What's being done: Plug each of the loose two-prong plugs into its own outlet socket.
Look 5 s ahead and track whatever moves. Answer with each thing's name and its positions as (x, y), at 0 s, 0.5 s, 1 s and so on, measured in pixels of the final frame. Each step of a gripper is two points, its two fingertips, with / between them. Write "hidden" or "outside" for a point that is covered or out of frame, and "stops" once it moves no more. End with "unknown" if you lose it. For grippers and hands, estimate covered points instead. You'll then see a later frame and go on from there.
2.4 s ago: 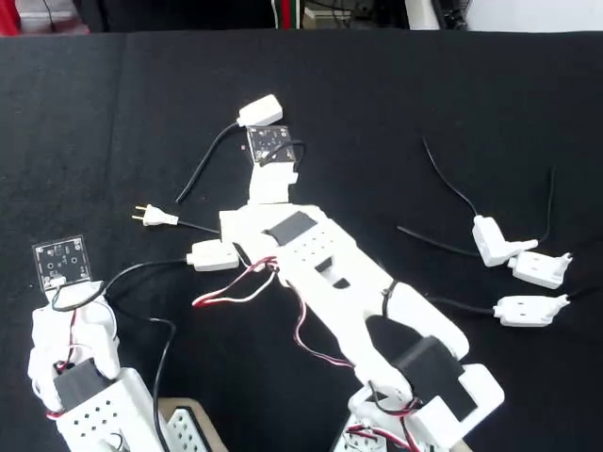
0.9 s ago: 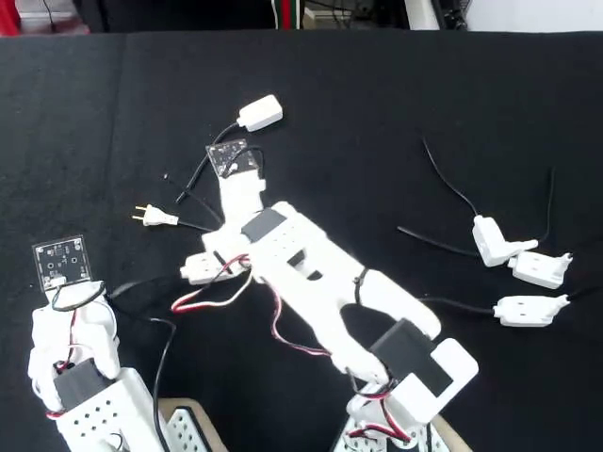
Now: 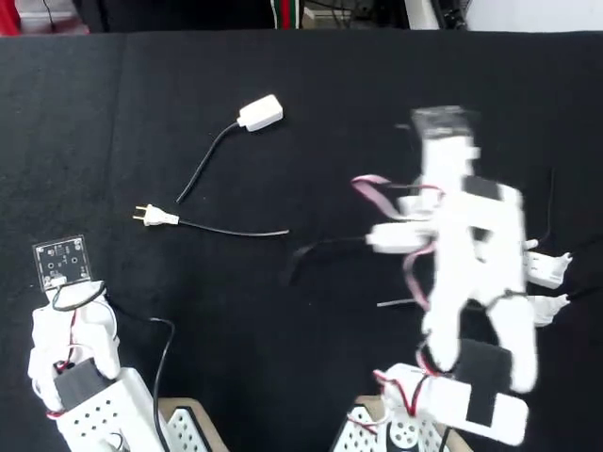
white outlet socket with black cord: (395, 238) (422, 239) (449, 240) (477, 241) stops
white outlet socket with black cord: (259, 113) (259, 113) (259, 113) (259, 113) (259, 113) (259, 113) (259, 113) (259, 113) (259, 113) (260, 123) (258, 138)
white socket with upright plug inserted: (497, 242) (506, 239) (514, 236) (522, 233) stops
left gripper: (83, 306)/(92, 304) (85, 306)/(94, 304) (87, 306)/(96, 305) (89, 306)/(98, 305) (89, 305)/(99, 304) (99, 252)/(115, 252) (137, 173)/(169, 175) (170, 123)/(202, 128) (191, 115)/(219, 125) (199, 153)/(218, 165) (196, 160)/(206, 168)
right gripper: (421, 227)/(438, 224) (443, 238)/(462, 234) (465, 250)/(487, 245) (486, 261)/(511, 255) (470, 272)/(497, 252) (408, 260)/(433, 245) (388, 265)/(411, 255) (381, 272)/(401, 263) (376, 276)/(396, 266) stops

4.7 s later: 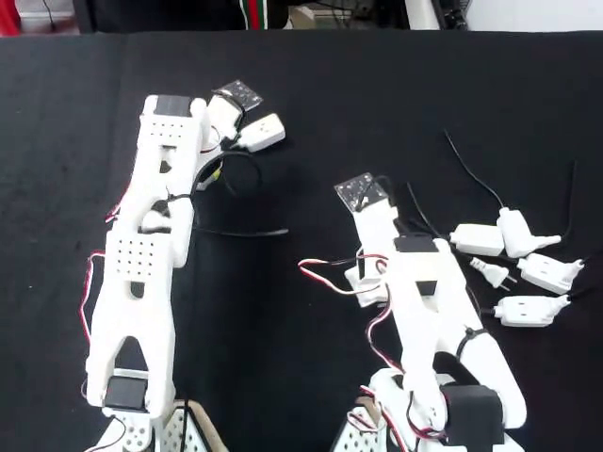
white outlet socket with black cord: (261, 133) (256, 142) (227, 154) (202, 232) (190, 269) (185, 278) (182, 286) (186, 274) (174, 272) (187, 316) (193, 314)
white two-prong plug with black cord: (155, 221) (151, 232) stops
left gripper: (204, 168)/(215, 177) (191, 154)/(201, 162) (181, 170)/(190, 177) (148, 281)/(157, 288) (147, 311)/(165, 325) (168, 288)/(201, 313) (183, 272)/(227, 307) (179, 262)/(215, 293) (172, 262)/(193, 282) (190, 301)/(211, 329) (190, 299)/(219, 326)

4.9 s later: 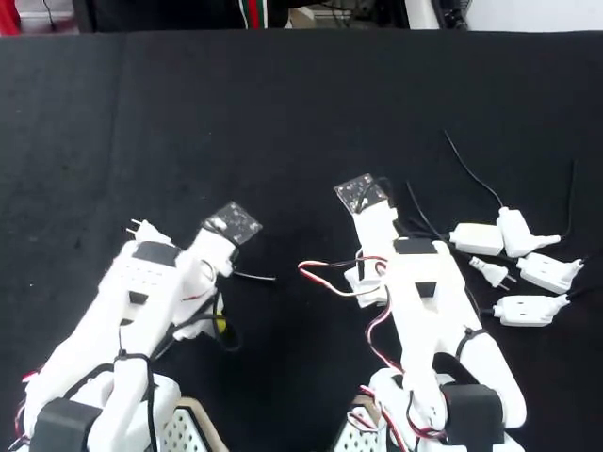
white outlet socket with black cord: (195, 316) (183, 304) (183, 303) (181, 306) (182, 293) (195, 310) (216, 314) stops
white two-prong plug with black cord: (150, 233) (150, 233) (150, 233) (150, 233) (150, 233) (150, 234) (150, 234) (150, 234) (150, 234) (153, 237) (168, 241)
left gripper: (194, 301)/(224, 331) (172, 287)/(200, 309) (176, 292)/(201, 317) (181, 294)/(200, 325) (187, 275)/(201, 305) (197, 293)/(209, 319) (201, 296)/(221, 329) (179, 297)/(195, 306) (167, 306)/(178, 312) (162, 310)/(171, 315) (162, 310)/(171, 315)
right gripper: (376, 277)/(396, 267) (376, 277)/(396, 267) (376, 277)/(396, 267) (376, 277)/(396, 267) (376, 277)/(396, 267) (376, 277)/(396, 267) (373, 276)/(393, 267) (351, 277)/(369, 264) (288, 286)/(294, 264) (269, 286)/(270, 270) (297, 273)/(298, 265)

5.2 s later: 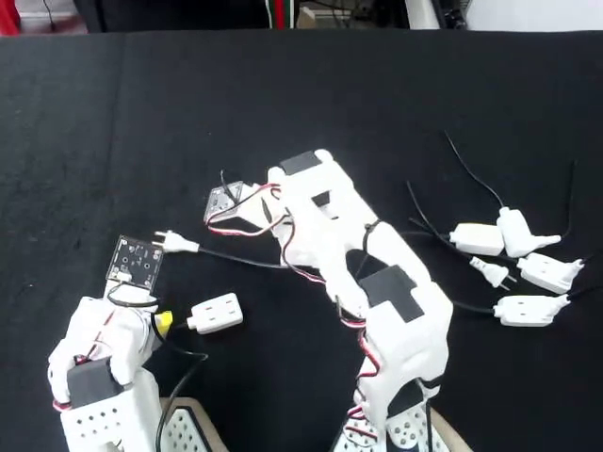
white two-prong plug with black cord: (177, 243) (216, 230) (254, 216) (262, 214) (262, 222) (267, 253) (285, 275) (285, 275) (286, 277) (288, 289) (309, 253)
right gripper: (313, 266)/(314, 258) (341, 248)/(343, 233) (369, 230)/(373, 207) (281, 226)/(283, 202) (272, 230)/(271, 213) (295, 251)/(293, 243) (323, 259)/(319, 248) (324, 240)/(328, 219) (306, 255)/(329, 244) (305, 263)/(318, 258) (304, 226)/(325, 219)

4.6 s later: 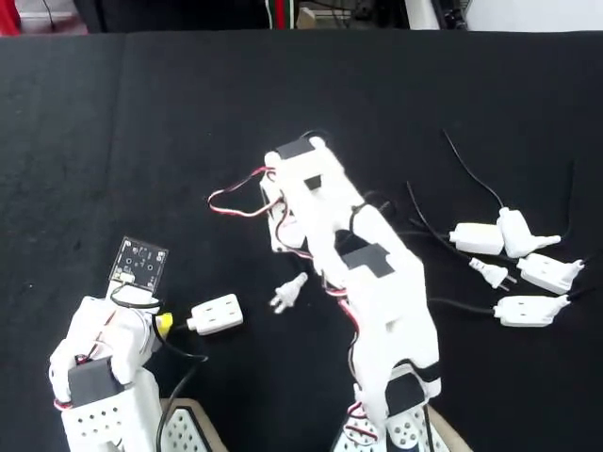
white two-prong plug with black cord: (288, 292) (315, 243) (315, 238) (318, 243) (318, 245) (317, 243) (316, 241) (317, 241) stops
right gripper: (304, 265)/(316, 261) (303, 217)/(327, 208) (300, 228)/(323, 216) (306, 235)/(322, 226) (307, 236)/(322, 228) (307, 234)/(322, 226) (305, 234)/(321, 224) (301, 236)/(321, 224) (306, 241)/(323, 230) (310, 244)/(325, 233) (311, 239)/(326, 228)

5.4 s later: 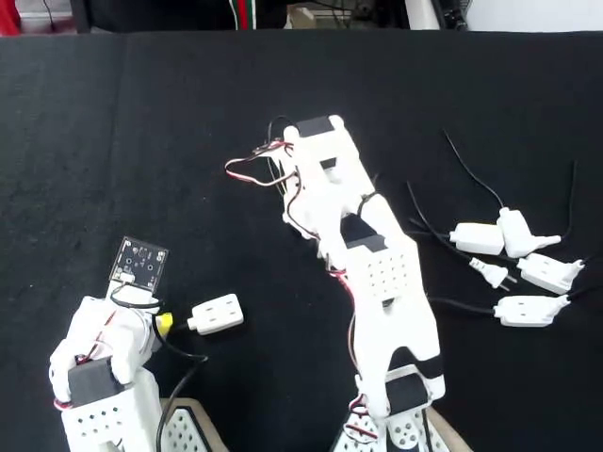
white two-prong plug with black cord: (324, 239) (322, 240) (317, 232) (292, 209) (262, 207) (253, 201) (247, 217) (246, 223) (245, 225) (246, 229) (249, 242)
left gripper: (162, 311)/(171, 315) (162, 311)/(171, 315) (162, 311)/(171, 315) (165, 309)/(175, 314) (177, 299)/(195, 308) (187, 244)/(234, 258) (188, 223)/(240, 241) (190, 222)/(240, 242) (192, 224)/(241, 244) (191, 229)/(238, 249) (176, 246)/(223, 256)
right gripper: (315, 236)/(330, 227) (311, 236)/(326, 227) (307, 226)/(322, 217) (282, 206)/(297, 197) (251, 208)/(265, 197) (238, 201)/(256, 192) (230, 212)/(251, 204) (228, 217)/(251, 208) (228, 218)/(252, 210) (229, 223)/(252, 214) (235, 238)/(250, 228)

